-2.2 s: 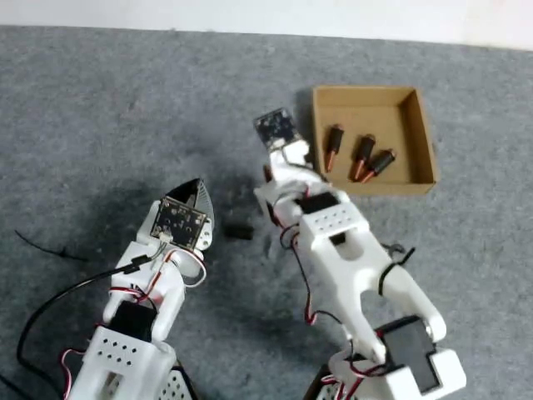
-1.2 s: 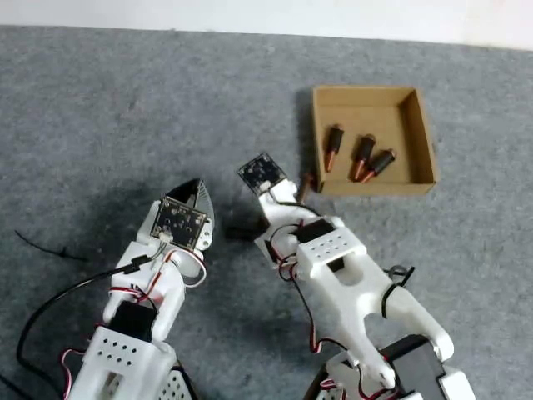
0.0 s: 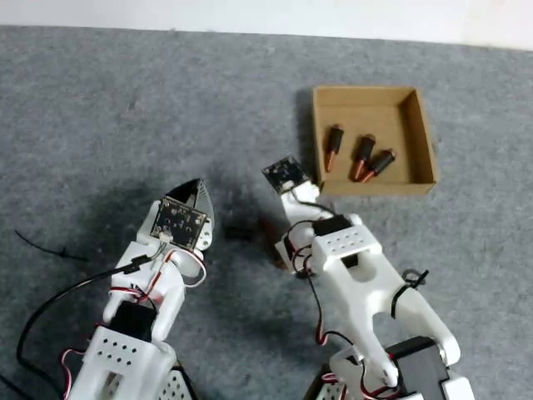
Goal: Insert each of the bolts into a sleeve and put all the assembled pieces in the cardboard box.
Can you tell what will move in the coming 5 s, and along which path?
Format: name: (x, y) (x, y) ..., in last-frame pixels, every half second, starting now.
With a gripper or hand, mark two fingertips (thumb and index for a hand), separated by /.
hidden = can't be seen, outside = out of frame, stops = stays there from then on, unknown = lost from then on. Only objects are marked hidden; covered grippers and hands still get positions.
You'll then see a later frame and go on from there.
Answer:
left gripper: (198, 179)/(202, 180) (198, 179)/(202, 180) (198, 179)/(202, 180) (198, 179)/(202, 180) (198, 178)/(202, 179) (198, 180)/(207, 181) (204, 193)/(225, 196) (223, 214)/(250, 217) (231, 224)/(260, 226) (234, 229)/(264, 232) (236, 234)/(267, 238)
right gripper: (281, 240)/(300, 230) (285, 247)/(303, 237) (285, 248)/(303, 238) (287, 250)/(305, 240) (298, 249)/(314, 240) (313, 241)/(324, 235) (314, 233)/(320, 230) stops

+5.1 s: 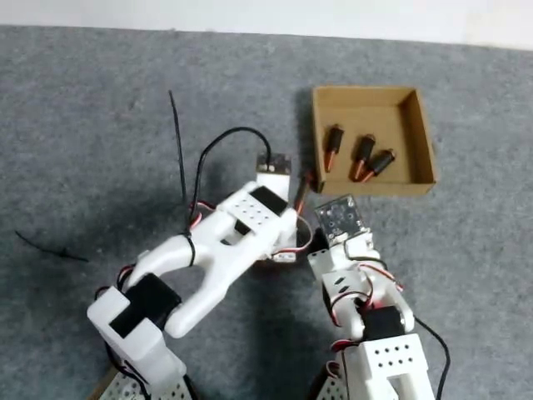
copper bolt: (265, 242) (262, 242) (261, 242) (261, 242) (261, 242) (261, 242) (251, 236) (238, 227) hidden hidden hidden
copper bolt: (301, 198) (301, 198) (301, 198) (301, 198) (301, 198) (301, 198) (295, 195) (288, 191) hidden hidden hidden
cardboard box: (374, 140) (374, 140) (374, 140) (374, 140) (374, 140) (374, 140) (369, 141) (364, 142) stops
bolt in black sleeve: (362, 157) (362, 157) (362, 157) (362, 157) (362, 157) (362, 157) (357, 157) (351, 158) stops
bolt in black sleeve: (378, 166) (378, 166) (378, 166) (378, 166) (378, 166) (378, 166) (373, 166) (366, 167) stops
left gripper: (236, 235)/(268, 239) (227, 225)/(255, 233) (222, 216)/(247, 228) (232, 226)/(261, 236) (233, 234)/(263, 243) (237, 234)/(266, 245) (230, 225)/(252, 241) (220, 214)/(233, 235) (230, 215)/(240, 239) (250, 218)/(261, 243) (258, 198)/(270, 222)

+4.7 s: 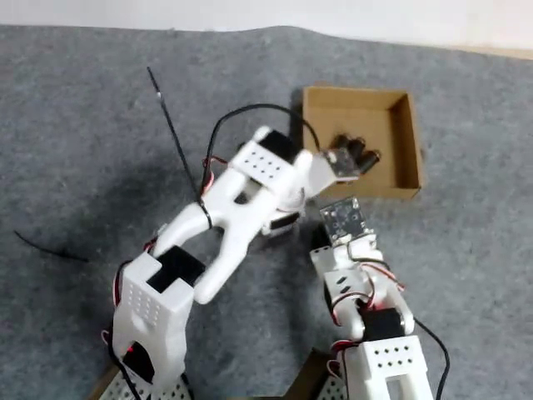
left gripper: (252, 211)/(265, 236) (262, 190)/(273, 213) (258, 212)/(270, 237) (254, 220)/(265, 244) (249, 228)/(260, 251) (247, 233)/(257, 255) (247, 233)/(257, 256) (247, 233)/(257, 256) (252, 234)/(264, 258) (252, 234)/(264, 258) (252, 224)/(263, 248)
right gripper: (320, 227)/(326, 225) (320, 227)/(326, 225) (320, 227)/(326, 225) (320, 228)/(326, 225) (320, 228)/(326, 226) (319, 229)/(325, 226) (318, 239)/(324, 237) (318, 254)/(324, 252) stops

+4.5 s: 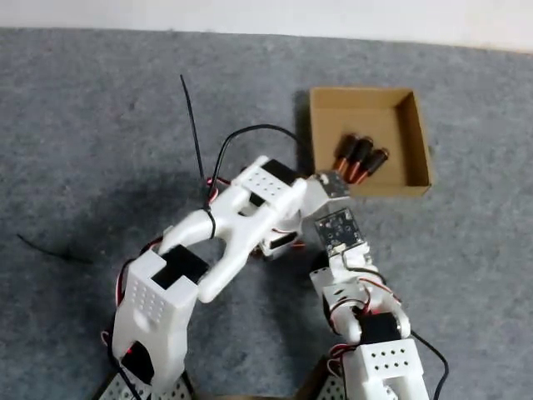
left gripper: (252, 234)/(264, 258) (252, 224)/(263, 248) (252, 214)/(262, 239) (241, 207)/(251, 232) (227, 200)/(237, 225) (219, 196)/(228, 221) (219, 196)/(228, 221) (219, 195)/(228, 220) (216, 191)/(225, 215) stops
human hand: outside outside outside outside outside (251, 394)/(251, 367) (263, 396)/(270, 378) (277, 398)/(288, 387) (295, 398)/(301, 390) outside outside

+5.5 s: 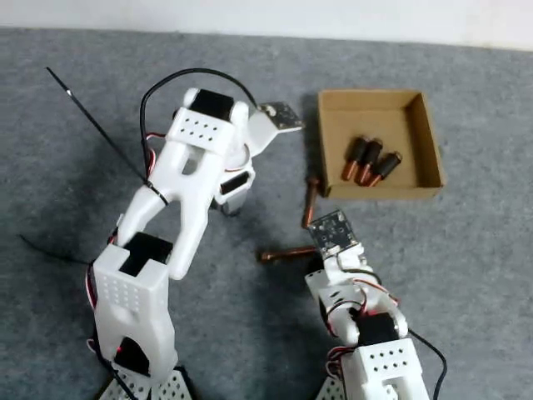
copper bolt: (288, 253) (288, 253) (288, 253) (288, 253) (288, 253) (288, 253) (288, 253) (289, 257) (283, 235) (279, 218) hidden
left gripper: (218, 191)/(228, 216) (253, 202)/(261, 228) (270, 232)/(275, 259) (276, 242)/(280, 271) (277, 244)/(281, 273) (278, 244)/(281, 273) (278, 244)/(282, 273) (284, 252)/(285, 266) (278, 231)/(279, 241) (271, 214)/(273, 224) (243, 209)/(244, 220)
right gripper: (313, 257)/(319, 254) (313, 257)/(319, 254) (313, 257)/(319, 254) (313, 257)/(319, 254) (338, 254)/(344, 252) (359, 252)/(365, 251) (362, 252)/(368, 251) (362, 252)/(368, 251) (364, 243)/(370, 242) stops

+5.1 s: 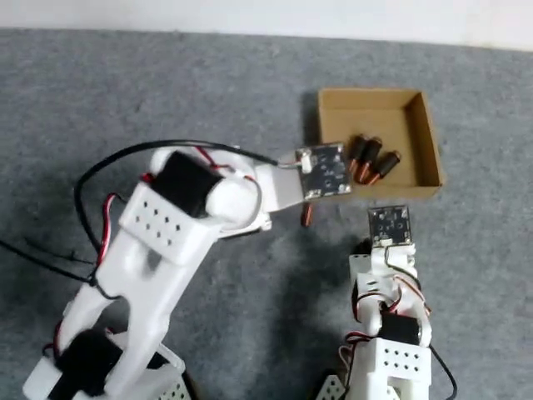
copper bolt: hidden hidden (175, 235) (177, 246) (179, 257) (180, 261) (180, 261) (178, 261) (169, 250) (156, 206) (136, 195)
left gripper: (236, 208)/(237, 219) (189, 220)/(192, 231) (160, 230)/(165, 240) (156, 238)/(169, 245) (152, 245)/(172, 249) (152, 254)/(174, 252) (157, 263)/(176, 254) (161, 269)/(177, 256) (164, 254)/(173, 246) (152, 209)/(163, 203) (132, 198)/(144, 192)

